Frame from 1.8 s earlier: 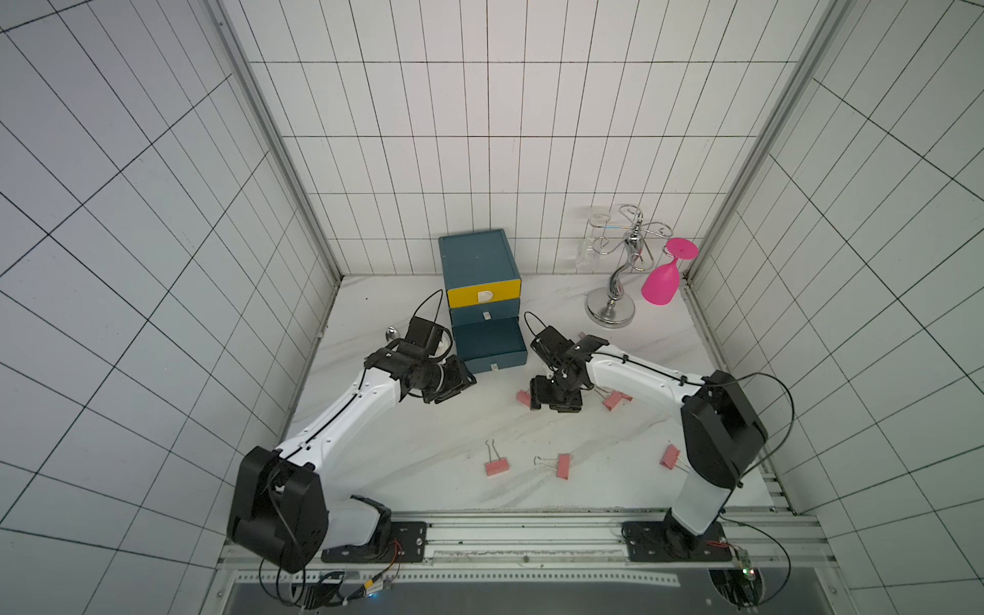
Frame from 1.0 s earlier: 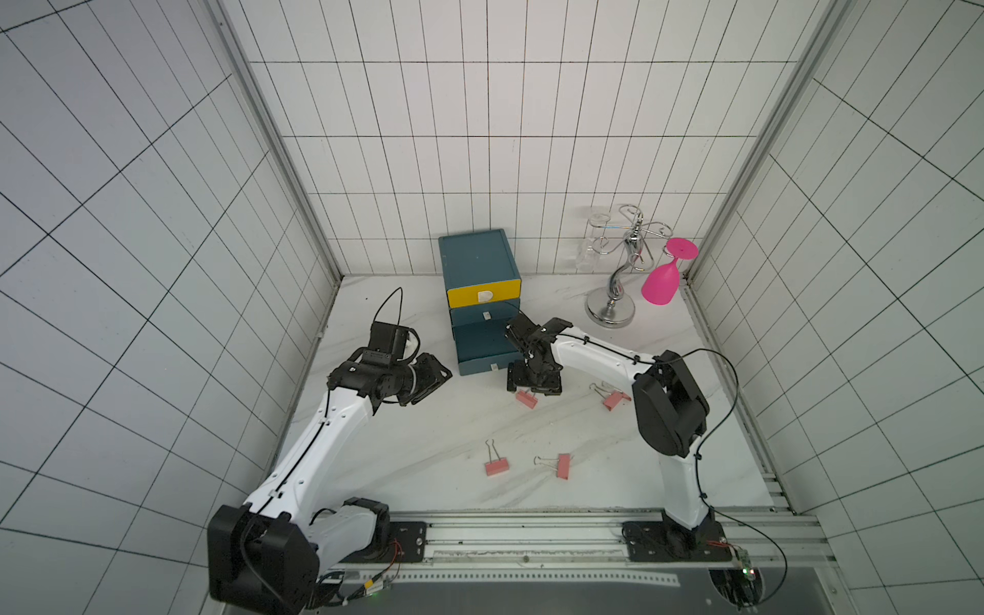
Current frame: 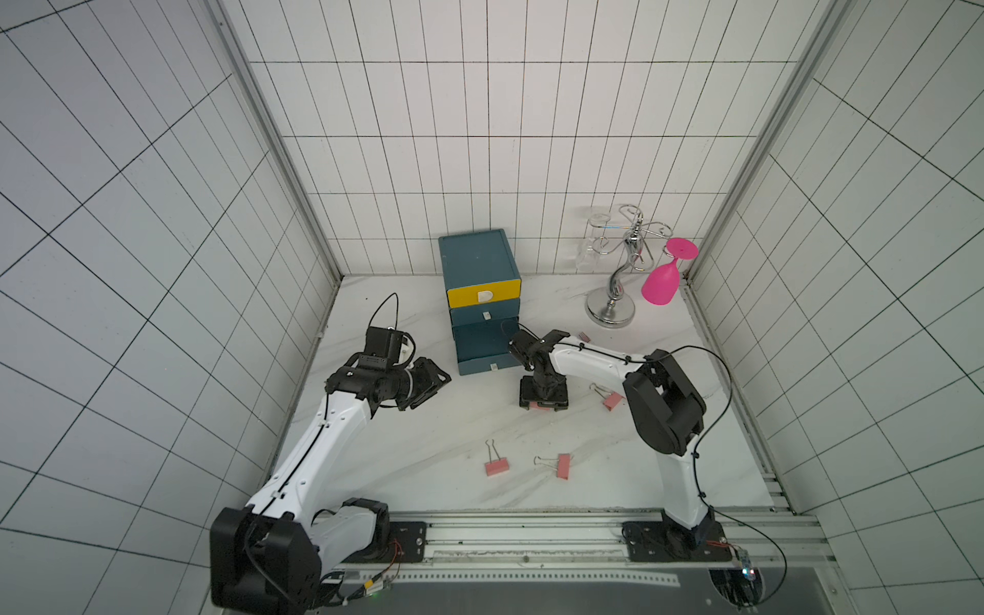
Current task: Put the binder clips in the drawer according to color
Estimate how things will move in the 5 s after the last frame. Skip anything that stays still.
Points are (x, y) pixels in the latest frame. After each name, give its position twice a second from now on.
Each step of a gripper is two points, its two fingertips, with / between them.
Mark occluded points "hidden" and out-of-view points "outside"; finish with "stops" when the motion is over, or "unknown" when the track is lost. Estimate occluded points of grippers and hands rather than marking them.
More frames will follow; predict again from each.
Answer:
pink binder clip: (537, 401) hidden hidden hidden (507, 347) (507, 347) (507, 347) (507, 347) (507, 347) (507, 347) hidden
robot's left gripper: (436, 390)/(450, 378) (436, 390)/(450, 378) (437, 387)/(450, 375) (437, 387)/(450, 375) (437, 384)/(451, 373) (437, 385)/(450, 374) (419, 400)/(430, 386) (419, 411)/(430, 395) (420, 412)/(431, 396) (422, 407)/(433, 391) (436, 384)/(445, 369)
robot's right gripper: (529, 408)/(554, 409) (535, 406)/(554, 407) (533, 376)/(553, 376) (503, 336)/(529, 337) (521, 354)/(549, 353) (520, 422)/(548, 414) (485, 463)/(517, 448) (485, 476)/(518, 461) (484, 478)/(512, 467) (495, 470)/(515, 463) (504, 387)/(524, 385)

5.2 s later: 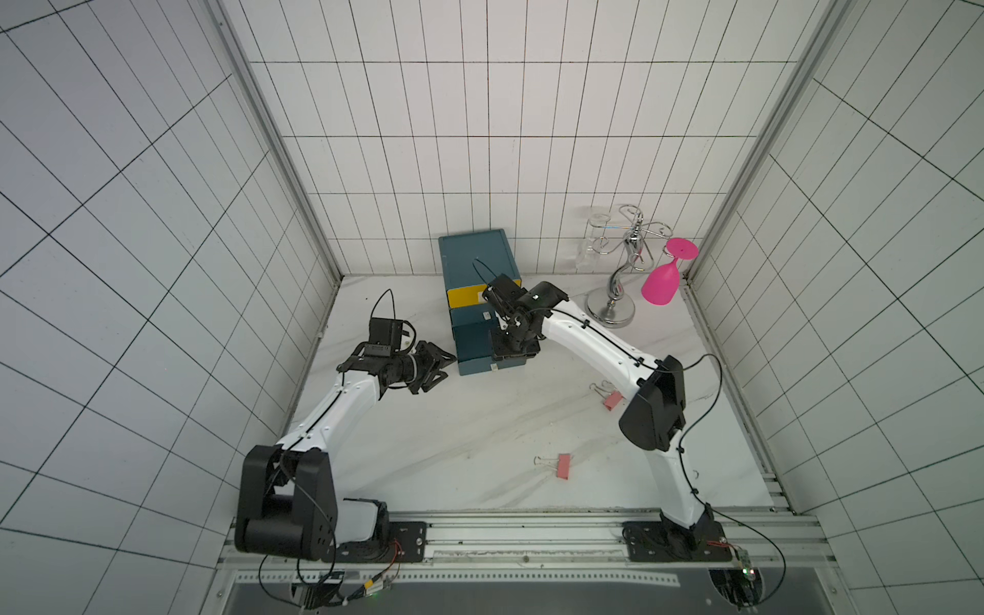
pink binder clip: (560, 464) (560, 464) (560, 464) (560, 464) (559, 466) (558, 467) (555, 467) (531, 453) stops
robot's left gripper: (447, 373)/(456, 359) (452, 365)/(460, 350) (452, 365)/(461, 350) (462, 373)/(472, 360) (465, 376)/(476, 363) (465, 377)/(475, 364) (465, 377)/(475, 364) (463, 377)/(474, 363) (453, 371)/(462, 357) (450, 377)/(460, 363) (449, 379)/(460, 365)
robot's right gripper: (493, 359)/(512, 356) (482, 348)/(502, 347) (493, 353)/(520, 352) (547, 417)/(576, 416) (546, 468)/(575, 464) (540, 483)/(569, 478) (536, 487)/(565, 481) (510, 468)/(537, 462) (528, 458)/(554, 448) (511, 440)/(535, 427) (512, 456)/(536, 443)

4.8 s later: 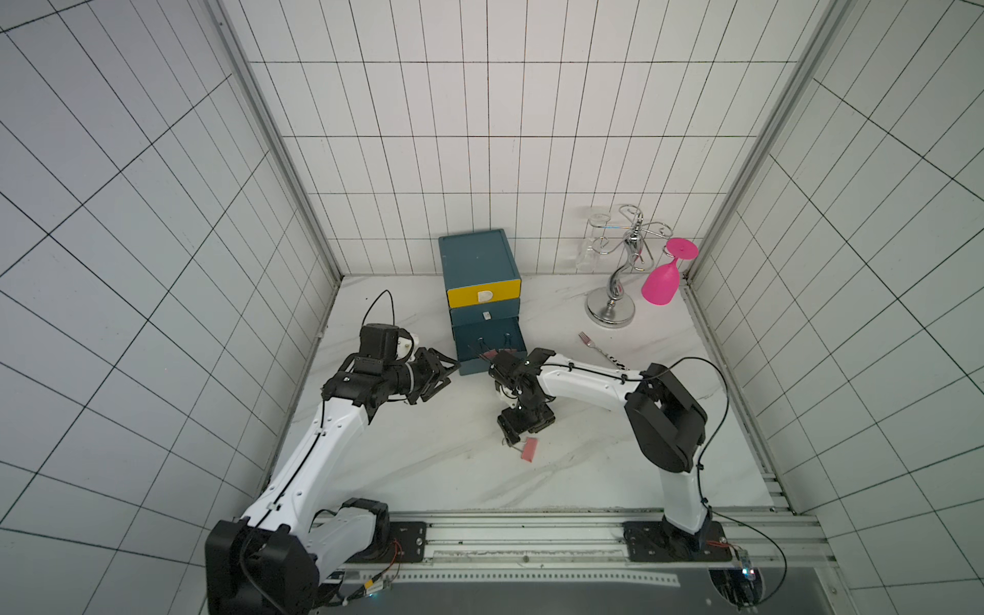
pink binder clip: (526, 449) (524, 455) (523, 457) hidden hidden hidden hidden (512, 346) stops
robot's left gripper: (449, 379)/(460, 365) (449, 379)/(460, 365) (449, 379)/(460, 365) (450, 380)/(460, 365) (452, 379)/(462, 364) (460, 373)/(469, 359) (469, 371)/(478, 356) stops
robot's right gripper: (509, 446)/(533, 433) (513, 468)/(536, 452) (515, 474)/(538, 456) (521, 467)/(537, 455) (533, 427)/(551, 420) (516, 368)/(535, 365) (503, 341)/(521, 341) (506, 338)/(533, 339) (580, 362)/(606, 369) (598, 381)/(624, 390) (593, 386)/(616, 393)

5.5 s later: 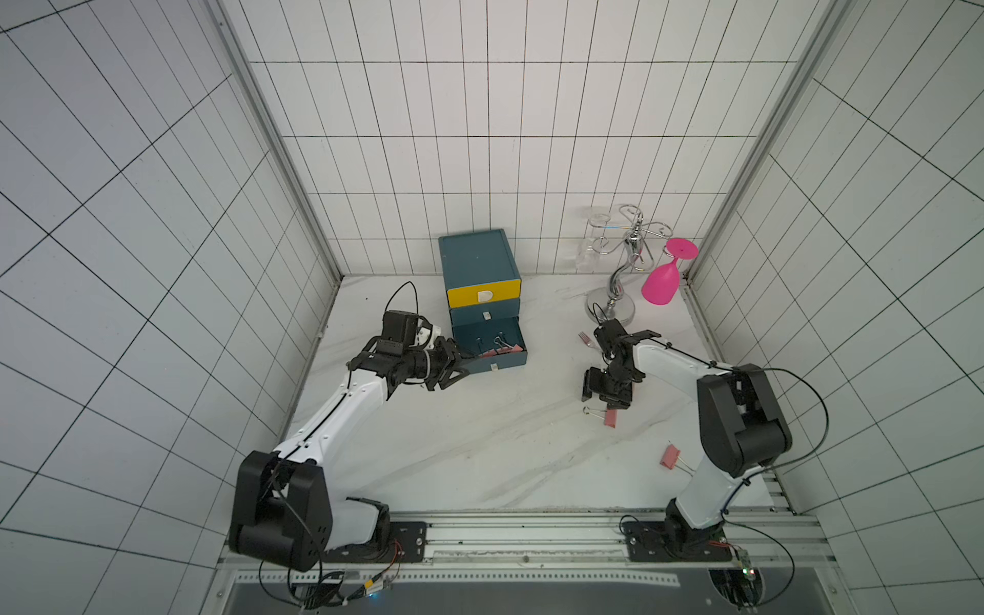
pink binder clip: (606, 417) (606, 417) (606, 417) (604, 418) (572, 395) (574, 395) (577, 395) (578, 395) hidden hidden (481, 351)
robot's left gripper: (469, 371)/(478, 356) (464, 369)/(473, 355) (459, 370)/(469, 355) (460, 369)/(469, 355) (459, 370)/(468, 356) (459, 370)/(467, 355) (459, 371)/(468, 356) (459, 371)/(468, 356) (458, 370)/(467, 356) (453, 368)/(462, 353) (450, 368)/(458, 353)
robot's right gripper: (582, 400)/(606, 407) (584, 393)/(610, 402) (595, 405)/(624, 417) (581, 413)/(610, 427) (549, 389)/(575, 401) (563, 396)/(598, 401) (566, 398)/(596, 393) (568, 403)/(592, 397) (569, 399)/(586, 395) (529, 348)/(546, 347) (481, 328)/(506, 335)

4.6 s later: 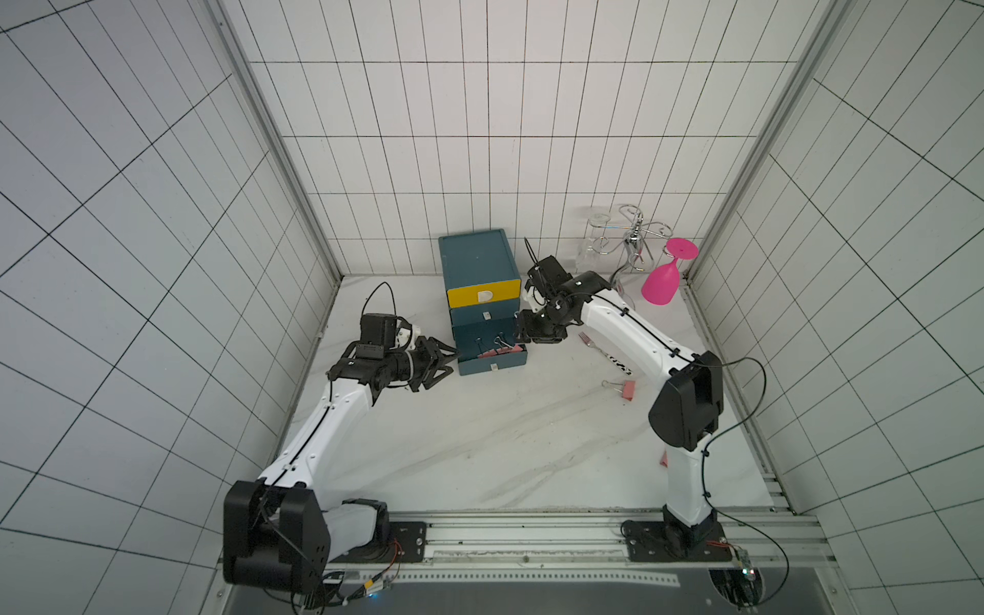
pink binder clip: (624, 391) (624, 391) (624, 391) (624, 391) (624, 391) (624, 392) (611, 402) (568, 411) (564, 411) stops
robot's right gripper: (515, 340)/(533, 340) (481, 328)/(506, 334) (569, 346)/(592, 355) (625, 380)/(644, 390) (626, 378)/(640, 386) (626, 381)/(637, 387) (617, 399)/(624, 404) (568, 408)/(575, 414) (561, 376)/(578, 384) (553, 393)/(571, 398) (550, 419)/(574, 421)

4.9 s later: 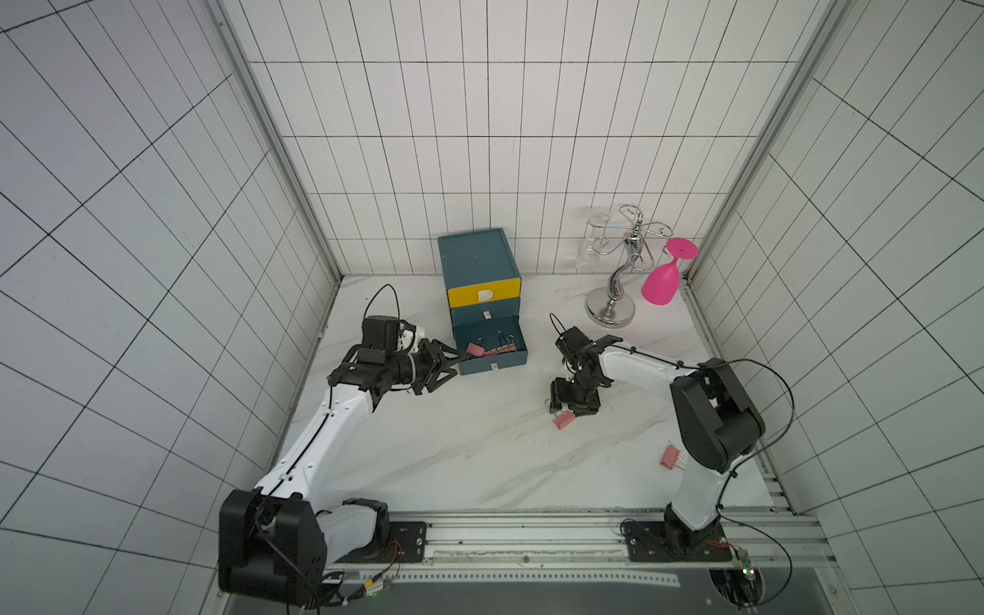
pink binder clip: (563, 417) (563, 418) (564, 418) (557, 404) (489, 360) (482, 374) (477, 386) (477, 386) (477, 386) (478, 384) (488, 390)
robot's left gripper: (457, 370)/(465, 356) (457, 370)/(465, 356) (457, 370)/(465, 356) (455, 370)/(463, 355) (453, 370)/(462, 355) (451, 371)/(459, 356) (458, 396)/(469, 389) (461, 386)/(478, 384) (460, 384)/(479, 385) (465, 384)/(482, 386) (476, 386)/(486, 387)
robot's right gripper: (550, 412)/(573, 415) (553, 428)/(579, 423) (554, 425)/(579, 417) (546, 408)/(565, 403) (497, 333)/(525, 337) (513, 340)/(534, 347) (510, 386)/(531, 389) (530, 391)/(550, 394) (552, 388)/(573, 393) (559, 392)/(580, 397) (559, 393)/(580, 398)

